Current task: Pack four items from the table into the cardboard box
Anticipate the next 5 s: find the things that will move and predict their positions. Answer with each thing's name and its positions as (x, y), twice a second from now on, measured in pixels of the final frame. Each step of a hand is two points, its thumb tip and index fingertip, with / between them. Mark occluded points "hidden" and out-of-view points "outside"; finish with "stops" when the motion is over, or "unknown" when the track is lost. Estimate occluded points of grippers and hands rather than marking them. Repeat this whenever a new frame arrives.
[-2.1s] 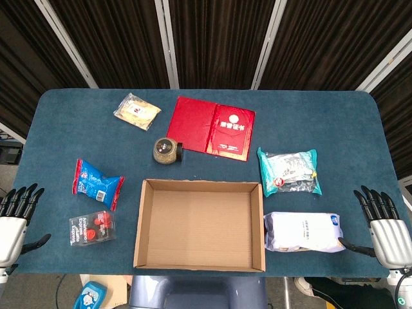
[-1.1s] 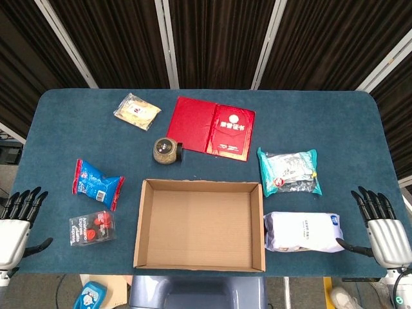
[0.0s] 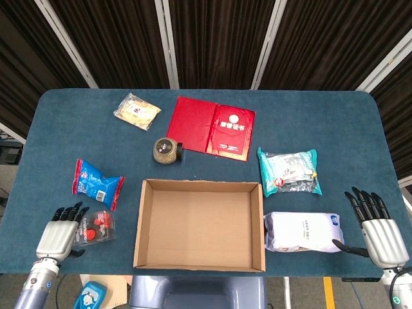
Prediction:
clear box of coffee capsules: (92, 229) (93, 228) (99, 214) (115, 190) (158, 201) (169, 202) stops
blue snack bag: (98, 185) (98, 185) (98, 185) (98, 185) (98, 185) (98, 185) (98, 185) (98, 185) (98, 185) (102, 185) (105, 176)
left robot hand: (84, 250)/(89, 207) (89, 243)/(93, 211) (95, 231)/(96, 198) (109, 209)/(115, 169) (148, 218)/(161, 180) (130, 213)/(145, 171) (89, 202)/(102, 158) (70, 206)/(82, 165) (83, 204)/(92, 170) (94, 194)/(100, 170) (97, 183)/(101, 160)

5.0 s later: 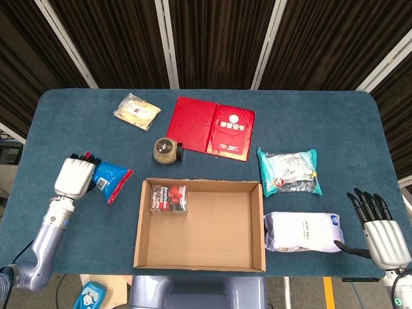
blue snack bag: (105, 176) (146, 190) (175, 220) (186, 238) stops
white and lavender tissue pack: (304, 232) (304, 232) (304, 232) (304, 232) (304, 232) (304, 232) (304, 232) (303, 232) (299, 222) (270, 216) (217, 243)
left robot hand: (97, 183)/(101, 160) (135, 198)/(146, 172) (157, 217)/(173, 186) (143, 225)/(160, 183) (75, 232)/(77, 183) (51, 241)/(44, 192) (53, 239)/(47, 191) (53, 239)/(46, 190) stops
right robot hand: (334, 241)/(347, 193) (333, 241)/(347, 193) (335, 241)/(348, 193) (335, 242)/(348, 194) (331, 248)/(339, 199) (324, 258)/(322, 208) (310, 258)/(302, 211) (302, 249)/(302, 213) (295, 240)/(297, 203) (272, 239)/(267, 196) (228, 263)/(214, 221)

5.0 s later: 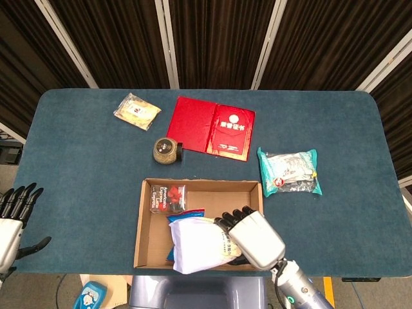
white and lavender tissue pack: (217, 243) (213, 235) (220, 237) (229, 229) stops
teal and clear snack packet: (289, 172) (289, 172) (289, 172) (289, 172) (289, 172) (289, 172) (289, 172) (289, 172) (289, 172) (291, 174) (289, 161)
left robot hand: (51, 238)/(43, 188) (47, 236)/(37, 187) (48, 236)/(39, 187) (48, 236)/(38, 187) (47, 235)/(37, 186) (45, 234)/(35, 185) (44, 232)/(35, 183) stops
right robot hand: (228, 263)/(214, 221) (216, 255)/(209, 215) (216, 256)/(205, 211) (220, 241)/(206, 193) (235, 220)/(223, 170) (277, 186)/(268, 132) (293, 172)/(292, 126) (290, 183)/(289, 143) (288, 187)/(287, 151) (286, 187)/(288, 160) (282, 173)/(288, 144)

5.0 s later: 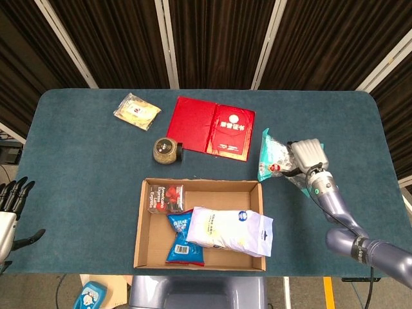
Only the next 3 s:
teal and clear snack packet: (289, 161) (278, 149) (216, 189) (196, 207) (194, 209) stops
right robot hand: (282, 173)/(288, 144) (272, 164)/(277, 128) (222, 204)/(212, 165) (202, 223)/(185, 184) (210, 213)/(189, 165) (268, 192)/(267, 139) (332, 230)/(346, 180)

